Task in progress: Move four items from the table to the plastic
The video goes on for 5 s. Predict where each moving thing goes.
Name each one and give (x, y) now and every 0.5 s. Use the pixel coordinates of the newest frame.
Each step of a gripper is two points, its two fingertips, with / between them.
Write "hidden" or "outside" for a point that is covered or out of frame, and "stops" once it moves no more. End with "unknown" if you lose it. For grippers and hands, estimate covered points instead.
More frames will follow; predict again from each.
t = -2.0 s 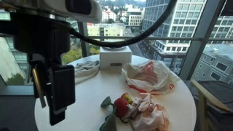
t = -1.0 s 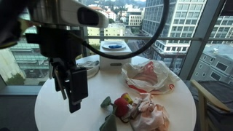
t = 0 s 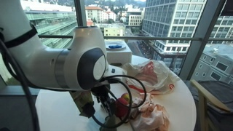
red plush radish with green leaves: (114, 112) (114, 113) (112, 113) (110, 104) (111, 85) (118, 68) (132, 67) (138, 81) stops
gripper: (110, 114)/(99, 102) (115, 119)/(107, 111) (109, 115)/(108, 114) (108, 101)/(108, 101) (112, 77)/(111, 76) (119, 60)/(118, 60) (134, 58)/(134, 58) (142, 70)/(139, 69) (140, 64)/(130, 64) (143, 86)/(130, 82) (150, 115)/(137, 102)

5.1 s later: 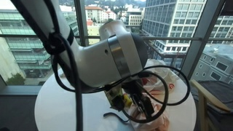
pink cloth: (149, 115) (149, 115) (150, 115) (149, 110) (148, 105) (139, 87) (135, 60) (138, 65) (142, 74) stops
copper flashlight with black strap: (134, 110) (134, 110) (133, 111) (126, 108) (119, 105) (108, 108) stops
gripper: (148, 117)/(136, 104) (147, 125)/(136, 111) (144, 123)/(139, 117) (139, 116)/(138, 115) (137, 92)/(136, 91) (137, 63)/(136, 63) (140, 34)/(140, 34) (147, 35)/(147, 35) (149, 66)/(149, 66) (152, 71)/(150, 70) (152, 60)/(143, 58)

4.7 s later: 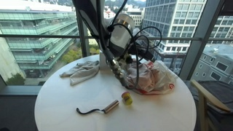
small yellow tub with pink lid: (127, 99) (126, 99) (126, 99) (127, 99) (127, 99) (128, 98) (128, 94) (128, 76) (137, 67) (142, 75) (142, 77)
gripper: (154, 61)/(149, 60) (146, 70)/(135, 67) (125, 100)/(114, 91) (123, 101)/(111, 93) (126, 103)/(117, 93) (130, 102)/(121, 92) (131, 103)/(126, 96) (130, 81)/(125, 77) (138, 68)/(133, 65) (145, 81)/(140, 78) (150, 76)/(140, 71)

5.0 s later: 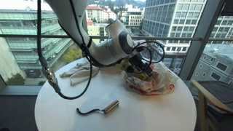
copper flashlight with black strap: (107, 108) (107, 108) (107, 108) (107, 108) (110, 101) (116, 85) (122, 69) (130, 68) (138, 72) (144, 74) (144, 74)
gripper: (150, 76)/(140, 71) (138, 92)/(126, 85) (116, 108)/(106, 98) (114, 111)/(105, 101) (116, 114)/(111, 108) (119, 108)/(116, 105) (128, 71)/(124, 70) (133, 56)/(130, 56) (148, 73)/(145, 72) (153, 71)/(145, 69) (144, 80)/(132, 76)

